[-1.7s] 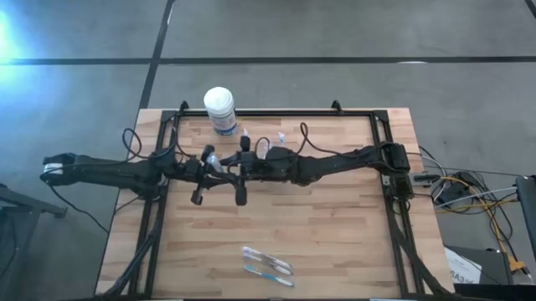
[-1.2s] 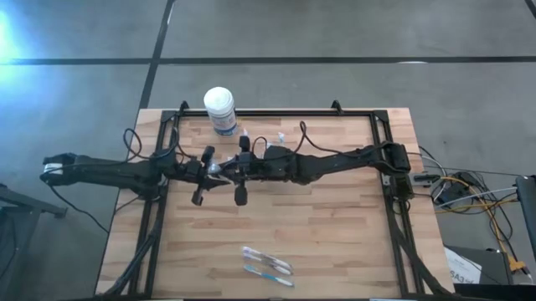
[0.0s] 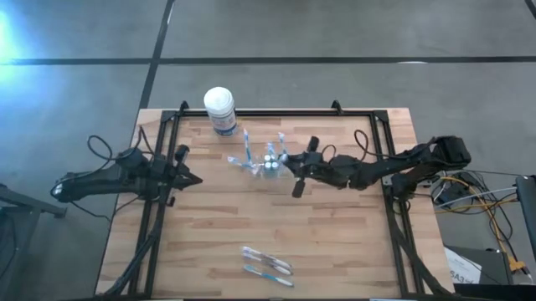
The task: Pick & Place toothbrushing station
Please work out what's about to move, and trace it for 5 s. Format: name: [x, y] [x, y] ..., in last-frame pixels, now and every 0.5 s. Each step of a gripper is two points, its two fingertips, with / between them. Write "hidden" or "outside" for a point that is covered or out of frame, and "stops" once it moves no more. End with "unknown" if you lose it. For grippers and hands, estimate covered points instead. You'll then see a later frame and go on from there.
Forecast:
robot's right gripper: [278, 157]/[278, 157] [281, 151]/[281, 150] [282, 152]/[282, 152] [282, 154]/[282, 154] [281, 154]/[285, 150] [284, 152]/[292, 143] [307, 188]/[312, 174] [306, 225]/[308, 210] [291, 265]/[293, 250] [281, 276]/[283, 263] [278, 269]/[280, 256]

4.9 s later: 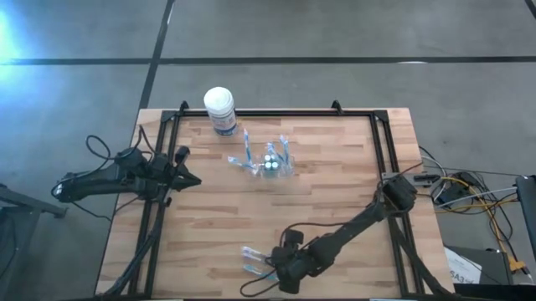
pink wrapped toothbrush: [267, 258] [267, 258] [267, 258] [267, 254] [266, 246] [260, 226] [255, 204] [242, 182] [229, 178] stops
robot's left gripper: [203, 181]/[203, 183] [203, 181]/[203, 183] [203, 181]/[203, 183] [203, 181]/[203, 183] [203, 181]/[203, 183] [203, 181]/[203, 183] [207, 182]/[207, 183] [218, 171]/[214, 184] [224, 166]/[217, 183] [224, 162]/[218, 179] [227, 160]/[223, 175]
robot's right gripper: [278, 270]/[280, 256] [276, 265]/[277, 256] [275, 265]/[275, 260] [279, 262]/[279, 257] [279, 249]/[279, 249] [279, 229]/[279, 229] [268, 203]/[268, 203] [254, 189]/[254, 189] [239, 182]/[239, 182] stops

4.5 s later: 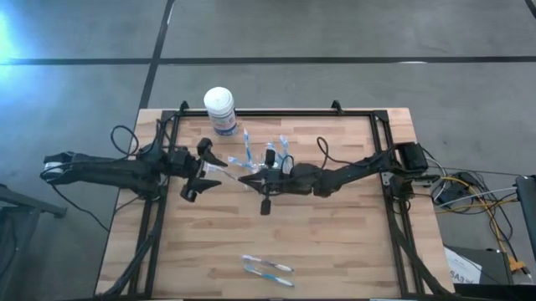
pink wrapped toothbrush: [227, 176] [227, 176] [227, 176] [224, 174] [221, 176] [221, 176] [232, 168] [243, 159] [247, 157] [250, 157] [252, 156]
robot's left gripper: [224, 162]/[218, 179] [227, 160]/[223, 175] [226, 168]/[226, 169] [223, 167]/[223, 168] [223, 170]/[222, 172] [226, 175]/[226, 177] [237, 166]/[237, 167] [247, 152]/[247, 153] [256, 150]/[256, 151] [258, 154]/[259, 155] [258, 153]/[259, 156]
robot's right gripper: [239, 179]/[239, 179] [239, 179]/[239, 179] [239, 179]/[239, 179] [239, 182]/[240, 176] [255, 181]/[256, 171] [270, 184]/[270, 182] [279, 193]/[279, 193] [284, 194]/[284, 194] stops

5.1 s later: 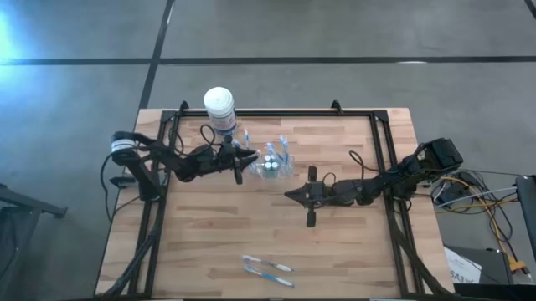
gray and white wrapped toothbrush: [267, 263] [267, 263] [267, 263] [267, 263] [267, 263] [267, 263] [267, 263] [267, 263] [267, 263] [263, 243] [266, 220]
robot's left gripper: [258, 151]/[259, 156] [251, 148]/[252, 156] [223, 161]/[222, 167] [205, 169]/[205, 169] stops
robot's right gripper: [284, 194]/[284, 194] [284, 194]/[284, 194] [284, 196]/[284, 196] [284, 196]/[284, 196] [282, 204]/[282, 204] [279, 226]/[279, 226] [264, 255]/[265, 250] [269, 275]/[270, 262] [277, 267]/[278, 258] [273, 255]/[273, 254] [269, 226]/[269, 225]

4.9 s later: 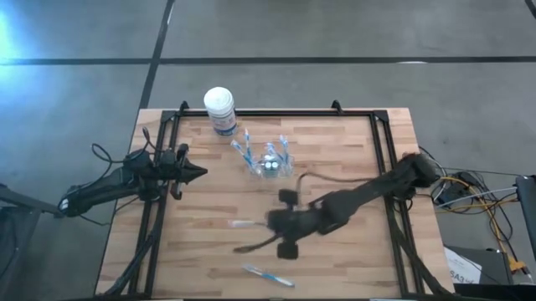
gray and white wrapped toothbrush: [258, 224] [296, 201] [333, 170] [324, 166] [283, 169] [248, 169] [230, 168] [230, 168] [229, 167] [229, 167] [234, 162]
robot's left gripper: [206, 171]/[206, 172] [206, 171]/[206, 172] [206, 170]/[206, 170] [207, 170]/[207, 171] [210, 169]/[210, 169] [217, 158]/[216, 167] [222, 154]/[219, 167] [231, 154]/[227, 167] [235, 156]/[231, 169] [232, 164]/[232, 166] [220, 161]/[220, 162]
robot's right gripper: [269, 228]/[269, 227] [294, 206]/[294, 206] [328, 175]/[328, 174] [328, 170]/[328, 169] [283, 174]/[284, 174] [244, 177]/[244, 176] [234, 172]/[234, 172] [234, 170]/[234, 169] [234, 169]/[234, 168] [234, 170]/[234, 169] [248, 170]/[249, 163]

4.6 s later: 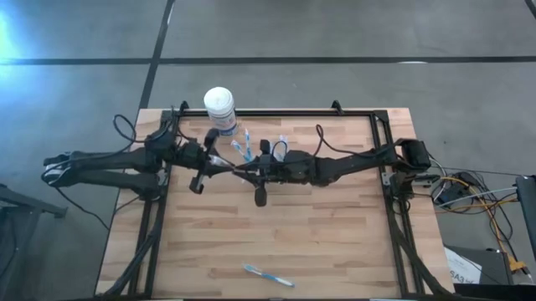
gray and white wrapped toothbrush: [229, 166] [235, 161] [241, 156] [247, 153] [251, 154] [254, 156] stops
robot's left gripper: [231, 164]/[230, 165] [223, 162]/[223, 163] [238, 154]/[238, 155] [251, 147]/[252, 148] [257, 150]/[257, 151] [259, 155]/[259, 155] [258, 156]/[259, 157] [256, 150]/[259, 157] [249, 153]/[250, 162] [215, 160]/[214, 163] [204, 166]/[204, 167]
robot's right gripper: [234, 171]/[234, 168] [254, 172]/[255, 166] [278, 179]/[278, 179] [281, 189]/[281, 189] stops

